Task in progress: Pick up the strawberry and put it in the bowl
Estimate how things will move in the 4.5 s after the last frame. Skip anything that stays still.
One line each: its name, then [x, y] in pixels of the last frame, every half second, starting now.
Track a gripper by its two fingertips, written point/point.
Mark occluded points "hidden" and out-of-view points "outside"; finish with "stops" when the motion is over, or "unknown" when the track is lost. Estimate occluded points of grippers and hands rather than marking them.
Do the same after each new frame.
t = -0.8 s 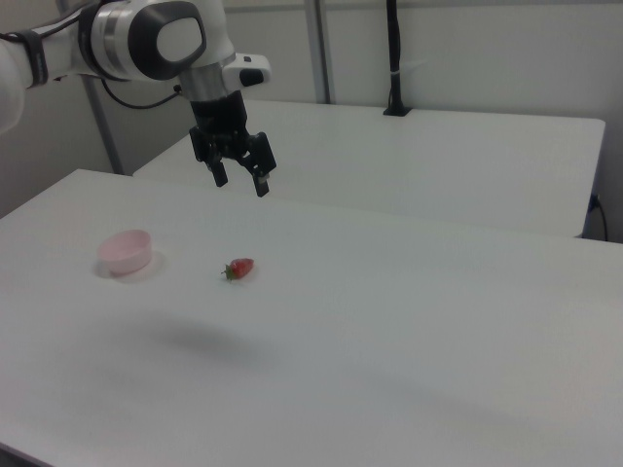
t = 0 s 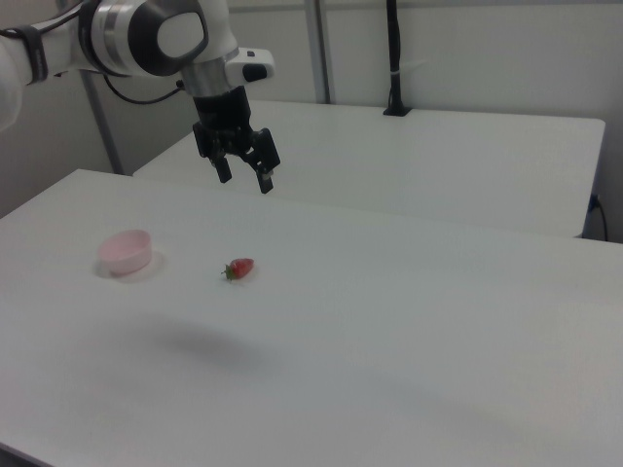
red strawberry: [238, 269] [238, 269] [238, 269] [238, 268] [236, 266] [234, 264] [233, 238] [156, 209] [133, 221] [126, 246]
gripper: [268, 190]/[230, 181] [270, 194]/[233, 187] [244, 246]/[218, 234] [246, 264]/[221, 252] [246, 269]/[227, 262] [244, 268]/[230, 264] [246, 242]/[232, 239] [170, 204]/[155, 201] [117, 224]/[103, 221] [136, 229]/[113, 223]

